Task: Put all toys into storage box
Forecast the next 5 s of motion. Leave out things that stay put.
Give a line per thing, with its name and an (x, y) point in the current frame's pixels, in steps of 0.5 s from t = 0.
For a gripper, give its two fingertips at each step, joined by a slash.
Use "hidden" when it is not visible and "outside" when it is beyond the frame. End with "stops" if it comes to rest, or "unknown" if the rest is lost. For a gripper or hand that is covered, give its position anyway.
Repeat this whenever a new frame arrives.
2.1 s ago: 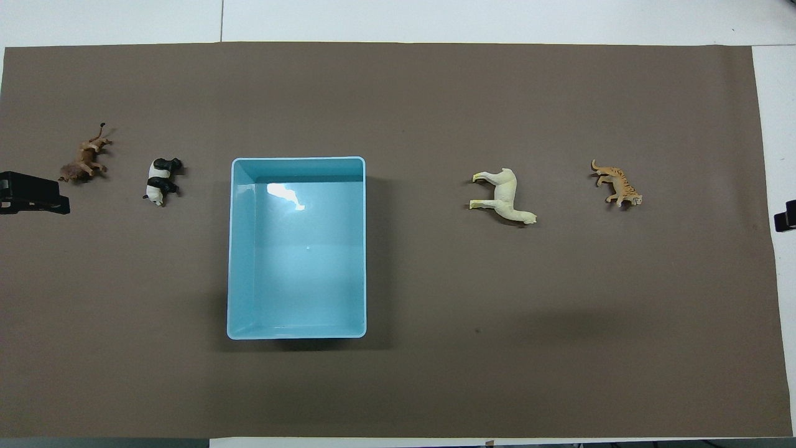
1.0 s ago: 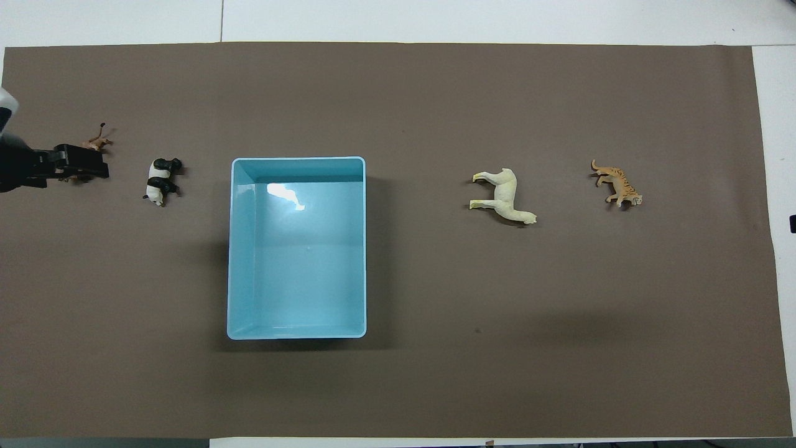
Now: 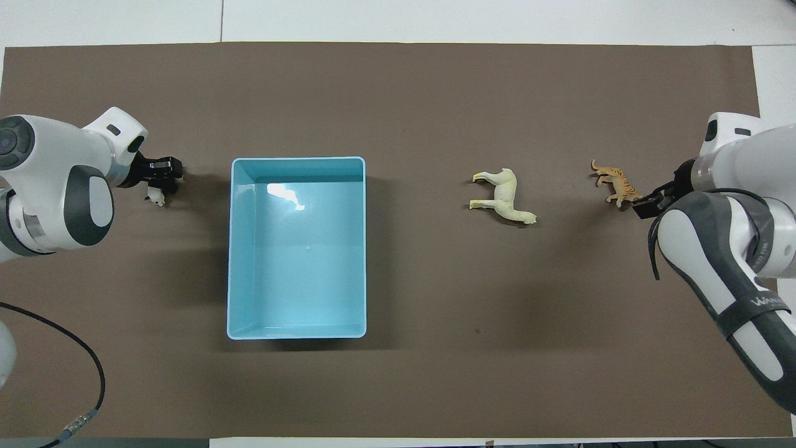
black and white toy panda: (162, 180) (160, 173) (188, 174) (273, 198) (270, 211) stops
orange toy tiger: (618, 185) (618, 185) (618, 185) (618, 185) (613, 188) (613, 177) (469, 181) (314, 188) (294, 199) (297, 215) (297, 215)
robot's left gripper: (176, 171)/(148, 175) (169, 166)/(144, 170) (223, 160)/(196, 172) (282, 179)/(247, 196) (210, 159)/(159, 175) (67, 167)/(12, 170) (74, 169)/(26, 166) (74, 163)/(27, 157) (85, 158)/(39, 152) (90, 153)/(47, 147) (93, 155)/(69, 152)
robot's right gripper: (679, 176)/(640, 203) (653, 177)/(618, 205) (637, 175)/(604, 202) (631, 179)/(599, 203) (616, 184)/(604, 192) (617, 175)/(605, 183) (514, 155)/(494, 159) (336, 198)/(316, 195) (315, 215)/(287, 205) (388, 192)/(337, 171) (515, 160)/(467, 149)

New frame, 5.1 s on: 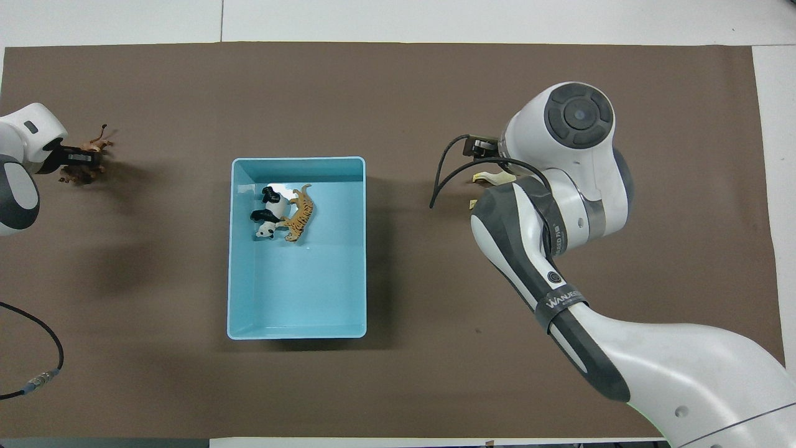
orange toy tiger: (297, 215) (297, 215) (297, 215) (299, 218) (302, 223) (303, 227) (303, 227) (303, 227) (309, 232) stops
brown toy lion: (86, 161) (85, 150) (95, 133) (150, 150) (240, 197) (291, 224) (291, 224) (291, 224) (293, 233) stops
cream toy horse: (502, 197) (502, 197) (503, 197) (506, 190) (511, 174) (448, 171) (300, 185) (265, 200) (274, 204) (280, 207) (280, 207)
robot's left gripper: (93, 157)/(72, 155) (92, 155)/(77, 154) (114, 122)/(97, 125) (257, 178)/(241, 183) (283, 186)/(243, 201) (207, 146)/(156, 162) (87, 168)/(22, 181) (85, 195)/(19, 208) (74, 205)/(4, 221) (65, 212)/outside (66, 212)/outside
robot's right gripper: (525, 166)/(479, 155) (533, 188)/(489, 184) (531, 188)/(488, 184) (516, 186)/(491, 183) (518, 175)/(495, 172) (506, 147)/(478, 141) (331, 169)/(302, 157) (295, 186)/(264, 173) (324, 195)/(276, 163) (518, 136)/(466, 108) (699, 106)/(642, 112)

